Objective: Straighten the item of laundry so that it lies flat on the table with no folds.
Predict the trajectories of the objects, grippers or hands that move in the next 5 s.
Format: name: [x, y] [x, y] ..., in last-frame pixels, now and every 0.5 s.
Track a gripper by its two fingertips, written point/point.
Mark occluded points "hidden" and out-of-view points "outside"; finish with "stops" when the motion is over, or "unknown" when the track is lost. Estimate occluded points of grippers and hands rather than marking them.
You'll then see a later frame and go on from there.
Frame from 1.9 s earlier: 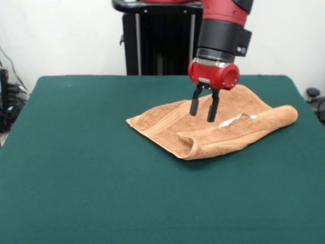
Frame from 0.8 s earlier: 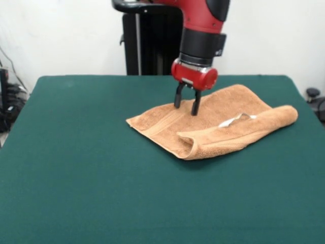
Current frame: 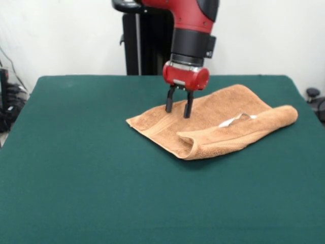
gripper: [184, 117]/[171, 113] [192, 131]/[178, 127] [219, 134]/[203, 132] [212, 141]/[196, 139] [212, 140]/[196, 138] [210, 142]/[193, 140] [208, 151]/[192, 148] [197, 150]/[197, 150] [196, 152]/[196, 152] [207, 152]/[191, 148] [205, 151]/[190, 147]

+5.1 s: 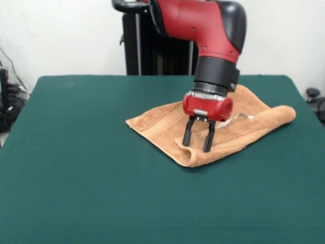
gripper: [205, 151]/[190, 147] [198, 151]/[183, 147] [198, 148]/[184, 143] [197, 140]/[183, 133] [191, 139]/[178, 132] [188, 142]/[175, 135] [190, 144]/[176, 138] [190, 146]/[179, 142] [186, 146]/[186, 146] [189, 147]/[183, 146] [196, 150]/[180, 146]

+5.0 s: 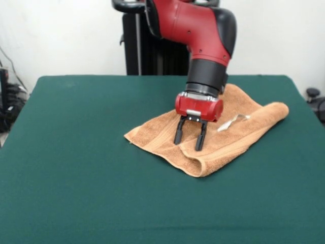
gripper: [196, 150]/[180, 146] [196, 150]/[181, 145] [197, 147]/[182, 142] [202, 140]/[187, 134] [196, 140]/[181, 134] [184, 139]/[169, 134] [185, 135]/[170, 130] [170, 137]/[155, 133] [141, 151]/[126, 145] [143, 145]/[128, 138] [140, 131]/[127, 124]

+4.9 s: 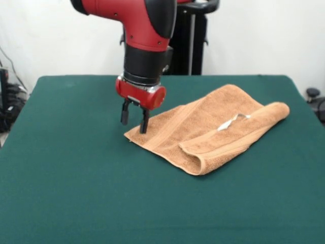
gripper: [140, 133]/[127, 126] [135, 130]/[123, 123] [141, 135]/[128, 129] [159, 136]/[144, 130] [161, 132]/[147, 125] [162, 129]/[148, 123] [158, 130]/[144, 123] [148, 138]/[133, 131] [144, 141]/[129, 134] [144, 142]/[129, 135] [139, 142]/[139, 142]

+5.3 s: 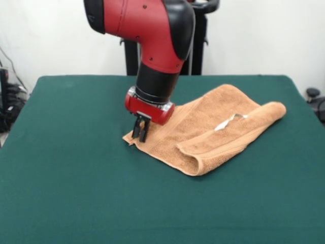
orange towel: [205, 130] [197, 127] [178, 118] [160, 105] [157, 91] [146, 107] [140, 123] stops
gripper: [139, 142]/[139, 142] [134, 135]/[134, 135] [118, 85]/[118, 85] [116, 49]/[116, 49] [141, 6]/[141, 6] outside [123, 29]/[123, 29] [125, 46]/[125, 46] [126, 73]/[121, 71] [136, 88]/[120, 80] [146, 94]/[129, 86]

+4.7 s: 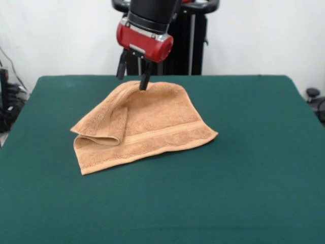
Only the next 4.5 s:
gripper: [140, 90]/[123, 82] [148, 98]/[132, 90] [150, 104]/[135, 97] [162, 119]/[147, 112] [180, 134]/[170, 129] [175, 135]/[175, 135] [173, 139]/[173, 139] [176, 141]/[176, 141] [203, 144]/[203, 144] [227, 137]/[227, 137]

